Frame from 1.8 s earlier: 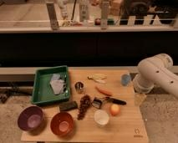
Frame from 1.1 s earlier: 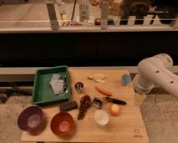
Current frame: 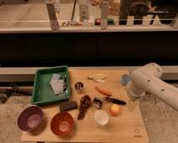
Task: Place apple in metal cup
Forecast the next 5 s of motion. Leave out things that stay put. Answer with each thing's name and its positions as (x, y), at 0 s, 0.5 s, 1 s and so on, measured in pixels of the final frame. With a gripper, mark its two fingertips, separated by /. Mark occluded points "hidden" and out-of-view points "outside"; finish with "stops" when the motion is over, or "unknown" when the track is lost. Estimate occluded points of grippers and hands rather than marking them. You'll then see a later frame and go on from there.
robot's right gripper: (130, 108)/(124, 89) (127, 110)/(120, 91) (124, 111)/(117, 93) (122, 112)/(115, 94) (121, 113)/(113, 95) (120, 113)/(112, 96) (119, 114)/(111, 97) (118, 115)/(110, 98) (117, 116)/(109, 99) (116, 114)/(110, 101) (114, 112)/(110, 103)

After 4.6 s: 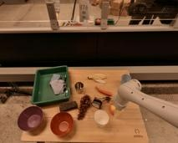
red-yellow apple: (114, 110) (113, 109) (112, 107) (110, 105) (106, 102) (102, 100) (100, 99) stops
robot's right gripper: (116, 114)/(109, 101) (113, 110)/(110, 104) (112, 107)/(111, 104) (110, 105)/(108, 102) (105, 101)/(103, 98) (104, 104)/(97, 93) (103, 104)/(95, 91) (103, 104)/(95, 90) (104, 106)/(94, 91) (103, 106)/(94, 91) (101, 101)/(97, 94)

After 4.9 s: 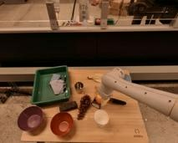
red-yellow apple: (100, 99) (98, 96) (95, 93) (91, 90) (88, 88) (84, 85) (81, 84) (79, 84) stops
robot's right gripper: (102, 102)/(96, 93) (98, 95)/(98, 94) (96, 93)/(96, 92) (91, 90)/(90, 89) (88, 86)/(87, 86) (84, 84)/(83, 83) (80, 83)/(79, 83) (79, 84)/(76, 83) stops

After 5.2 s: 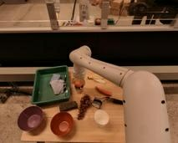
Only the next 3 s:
robot's right gripper: (78, 83)/(76, 82) (78, 82)/(76, 82) (79, 82)/(75, 81) (83, 81)/(70, 79) (85, 82)/(68, 79) stops

